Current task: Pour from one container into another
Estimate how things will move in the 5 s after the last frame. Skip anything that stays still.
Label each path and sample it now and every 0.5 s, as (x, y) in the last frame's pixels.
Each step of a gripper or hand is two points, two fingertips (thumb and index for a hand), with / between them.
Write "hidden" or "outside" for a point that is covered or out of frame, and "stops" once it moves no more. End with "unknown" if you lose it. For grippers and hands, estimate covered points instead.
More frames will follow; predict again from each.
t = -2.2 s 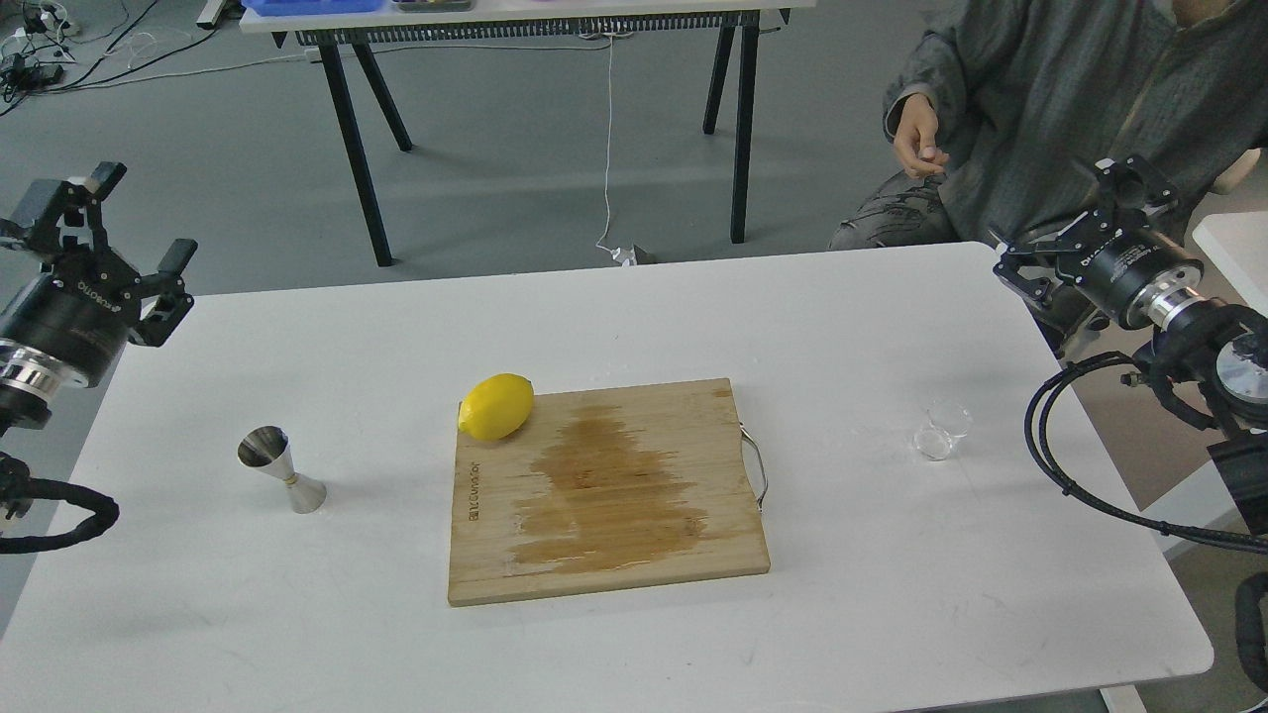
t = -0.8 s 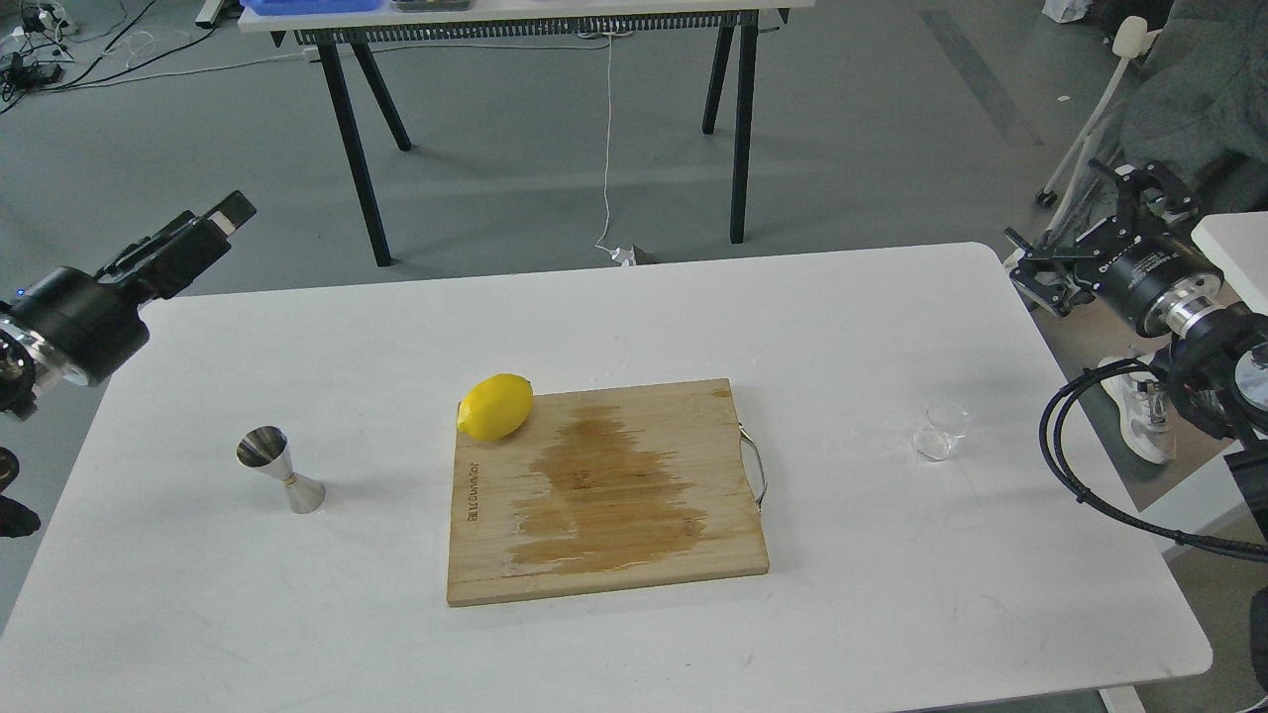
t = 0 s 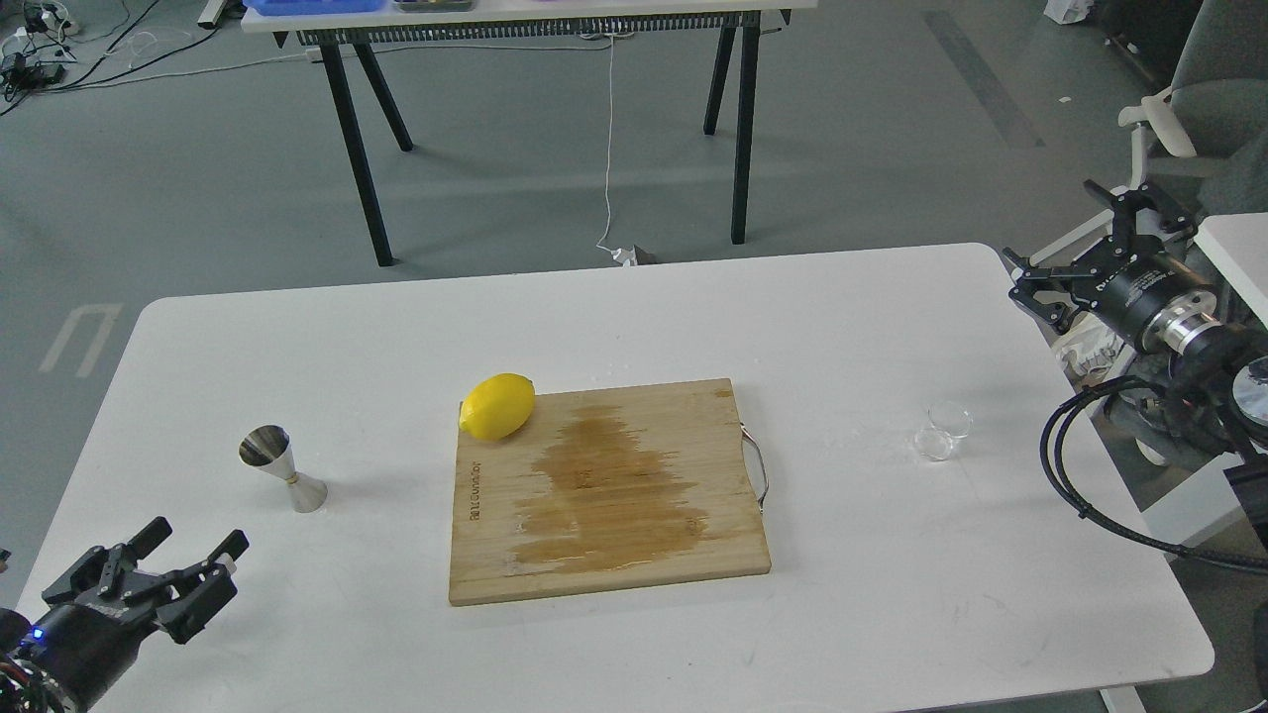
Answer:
steel jigger: (281, 467) (281, 467) (281, 467) (281, 467) (287, 450) (372, 387) (600, 310) (603, 374) (619, 406) (623, 427) (625, 443)
robot's left gripper: (240, 526)/(166, 514) (303, 501)/(234, 491) (316, 456)/(248, 446) (332, 444)/(280, 438) (310, 424)/(309, 424) (336, 293)/(334, 293) (623, 290)/(621, 288) (586, 390)/(583, 388) (648, 397)/(644, 394) (661, 421)/(645, 408) (657, 432)/(640, 416)
robot's right gripper: (1086, 173)/(1009, 233) (1091, 179)/(1014, 239) (1091, 188)/(1015, 247) (1098, 189)/(1022, 248) (1104, 193)/(1027, 252) (1107, 191)/(1030, 250) (1134, 164)/(1051, 222) (1133, 162)/(1051, 221) (1125, 172)/(1045, 230) stops

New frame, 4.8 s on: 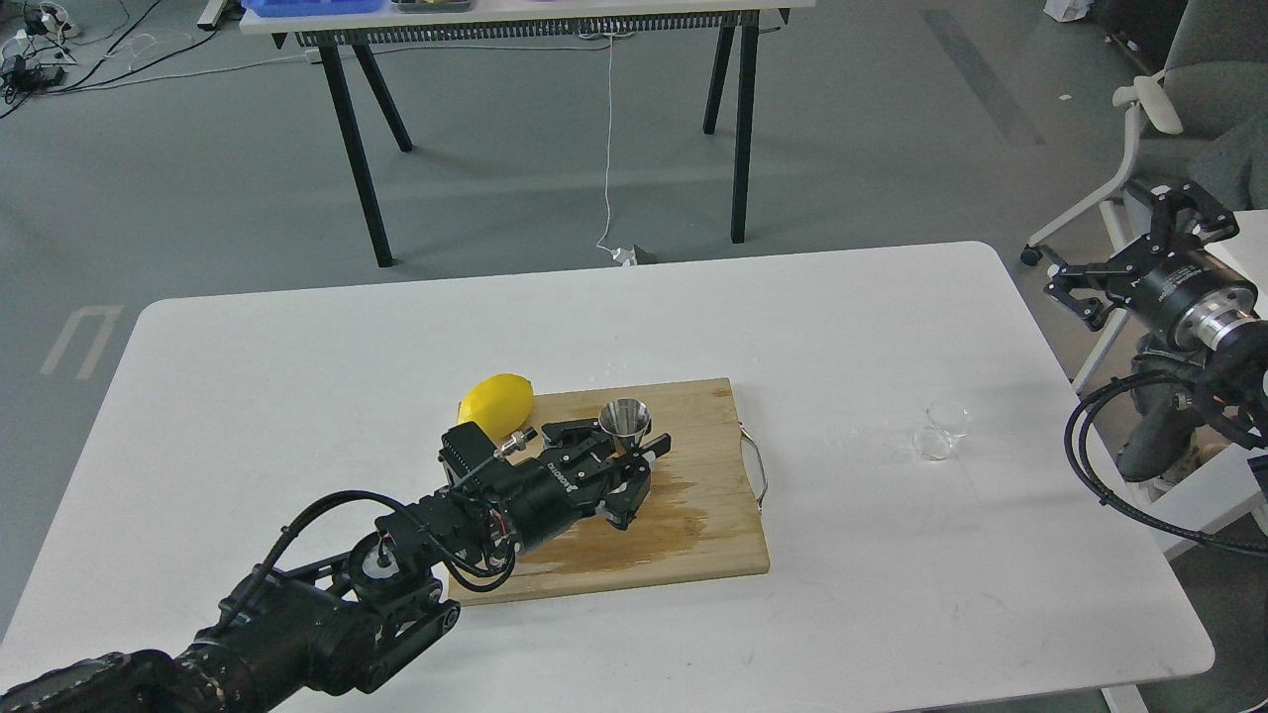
steel jigger: (626, 442) (623, 447) (619, 452) (621, 458) (622, 464) stops
robot's left gripper: (659, 431)/(642, 415) (655, 435)/(634, 416) (652, 437)/(630, 417) (655, 442)/(626, 415) (658, 458)/(611, 414) (657, 467)/(610, 424) (656, 475)/(608, 432) (654, 482)/(606, 439) (655, 491)/(606, 449) (628, 500)/(580, 459) (536, 481)/(488, 441)

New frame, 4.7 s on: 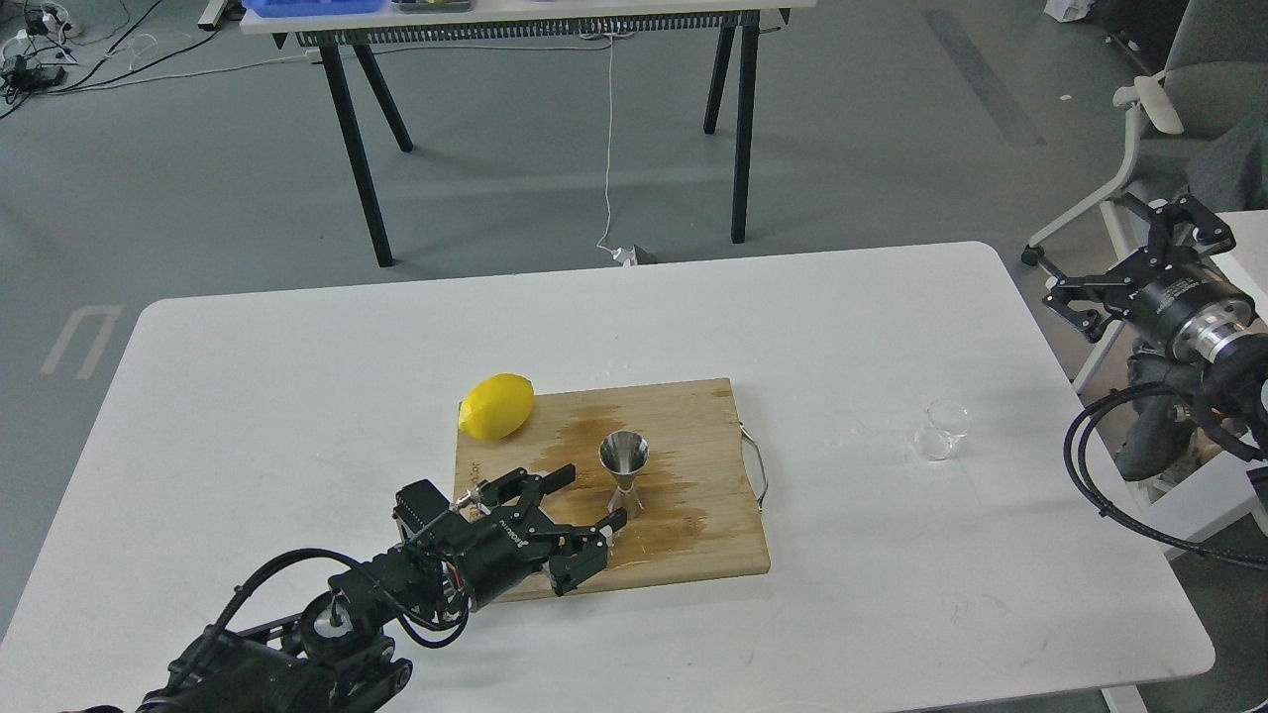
robot's left gripper: (616, 504)/(568, 463) (461, 450)/(410, 419) (279, 235)/(268, 281) outside/(32, 219) (61, 204)/(109, 276) (109, 246)/(152, 314) (115, 264)/(156, 331) (124, 267)/(164, 334) (125, 267)/(165, 334) (124, 275)/(163, 341) (121, 277)/(160, 344)
robot's right gripper: (1125, 186)/(1046, 243) (1128, 185)/(1047, 242) (1124, 186)/(1044, 243) (1062, 204)/(987, 257) (1107, 159)/(1019, 192) (1121, 363)/(1047, 392) (1040, 408)/(975, 437) (982, 412)/(921, 440) (955, 390)/(898, 416) (952, 396)/(905, 417) (940, 405)/(921, 413)

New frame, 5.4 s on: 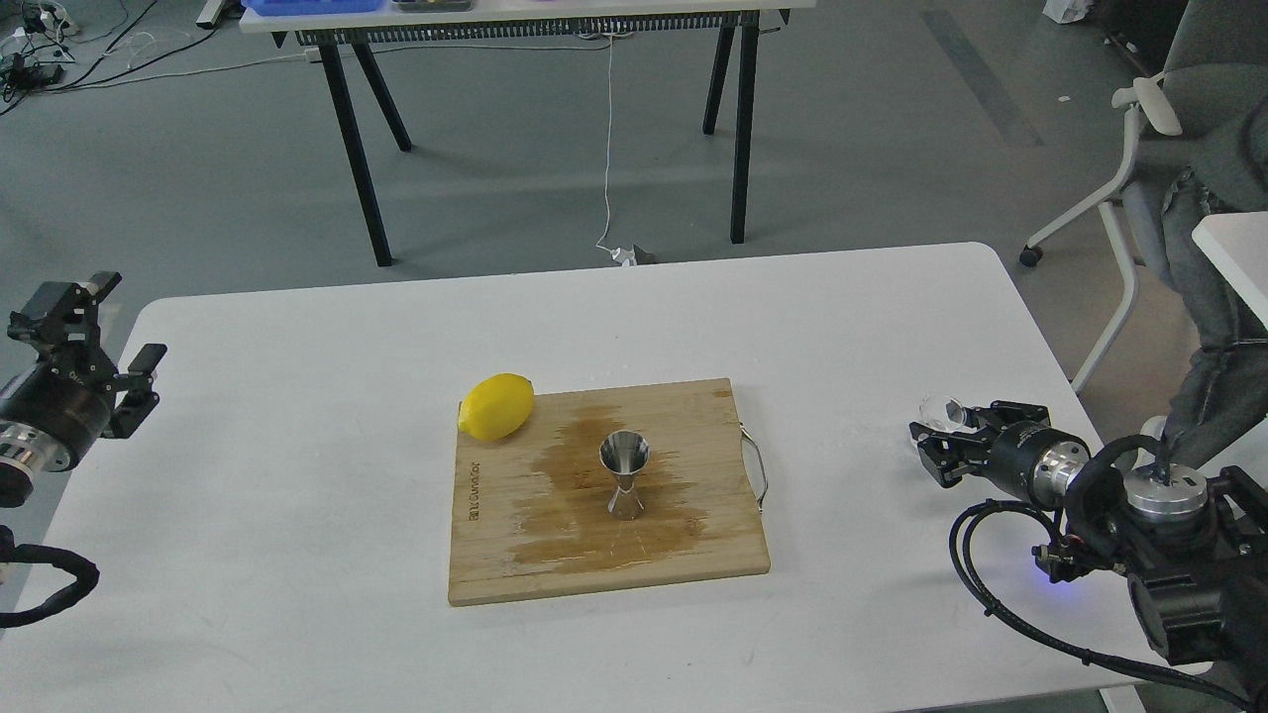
small clear glass cup: (937, 426) (870, 260) (689, 204) (607, 345) (612, 382) (618, 404) (622, 407) (617, 395) stops
robot's left gripper: (117, 280)/(156, 347) (147, 278)/(185, 343) (165, 279)/(203, 344) (180, 286)/(217, 350) stops
robot's right gripper: (933, 400)/(919, 407) (843, 224)/(833, 241) (668, 193)/(672, 215) (599, 325)/(610, 341) (604, 362)/(618, 373) (607, 385)/(623, 392) (614, 389)/(631, 393) (605, 378)/(621, 380) (600, 370)/(616, 371) (602, 380)/(618, 380) (618, 388)/(633, 386)

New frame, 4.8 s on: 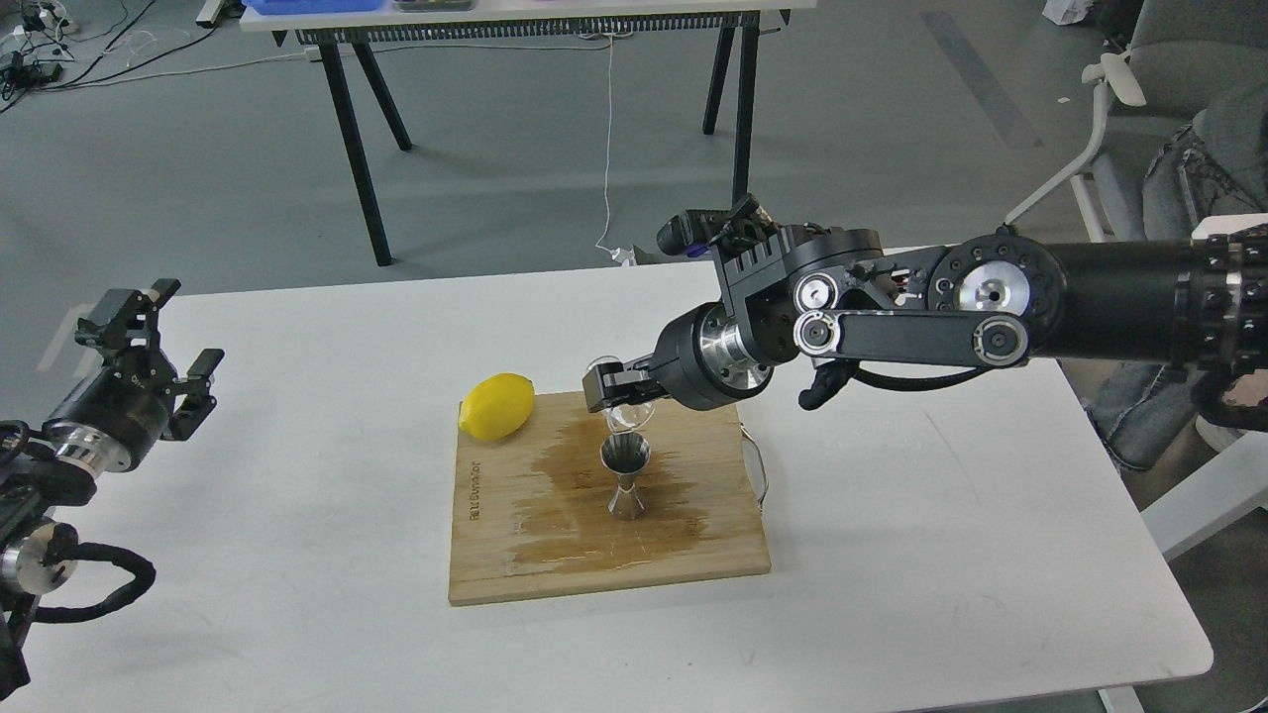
small clear glass cup: (620, 394) (615, 392) (605, 388) (594, 386) (594, 386) (592, 389) (594, 392) (611, 398) (673, 334) (925, 239) (1031, 266)
robot's right gripper: (615, 389)/(630, 388) (611, 387)/(626, 384) (603, 383)/(617, 379) (593, 382)/(606, 379) (598, 383)/(611, 379) (595, 384)/(608, 379) (598, 386)/(611, 381) (602, 403)/(615, 405) (646, 287)/(653, 299) (915, 137)/(903, 153) (1048, 239)/(1033, 245)

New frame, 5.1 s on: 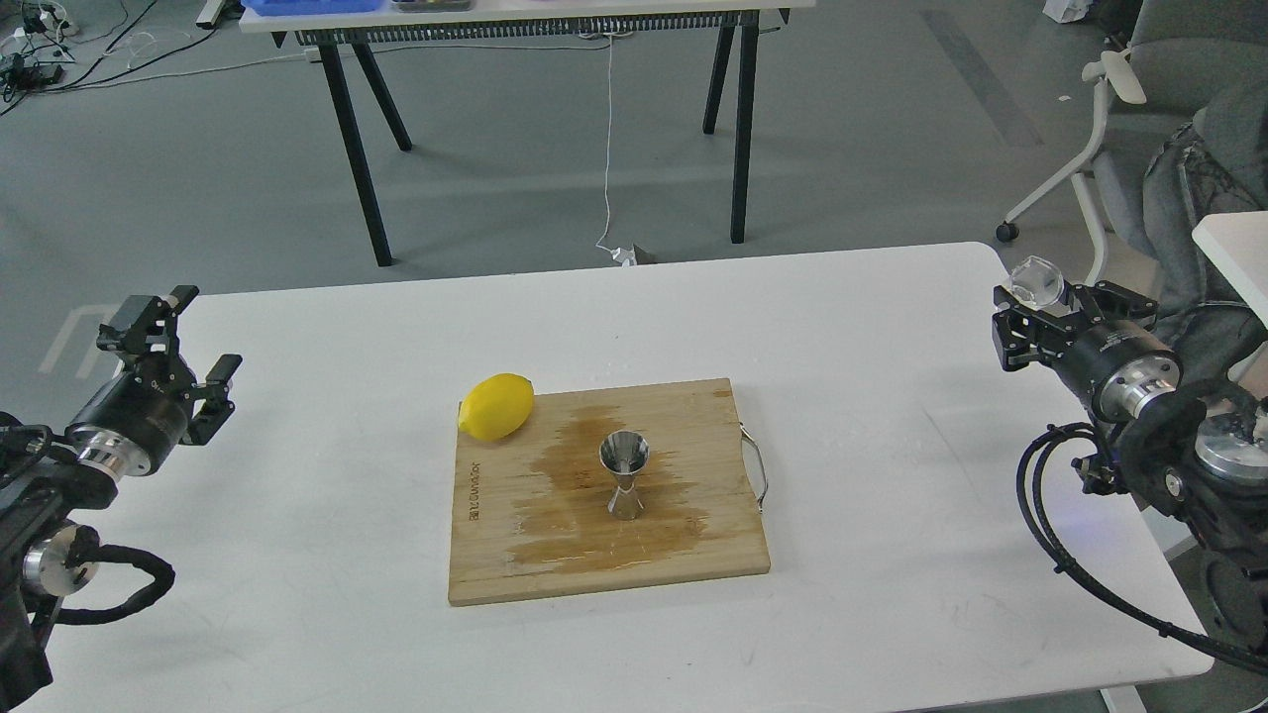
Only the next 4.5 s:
small clear glass cup: (1036, 289) (977, 377) (979, 426) (978, 432) stops
human hand: outside outside outside outside outside outside outside outside (1197, 196)/(1191, 216) (1103, 192)/(1096, 210)
robot's left gripper: (196, 294)/(233, 357) (195, 294)/(231, 358) (199, 295)/(235, 359) (206, 296)/(242, 360) (205, 296)/(241, 360) (204, 296)/(240, 359) (205, 296)/(241, 360) (204, 296)/(240, 359) (204, 295)/(240, 359) (197, 264)/(235, 328)
robot's right gripper: (1032, 262)/(1017, 266) (968, 357)/(954, 358) (979, 403)/(966, 404) (977, 405)/(962, 405) (978, 410)/(953, 411) (986, 409)/(943, 411) (995, 409)/(937, 413) (1004, 400)/(932, 405) (1006, 356)/(931, 362) (1045, 64)/(955, 125)

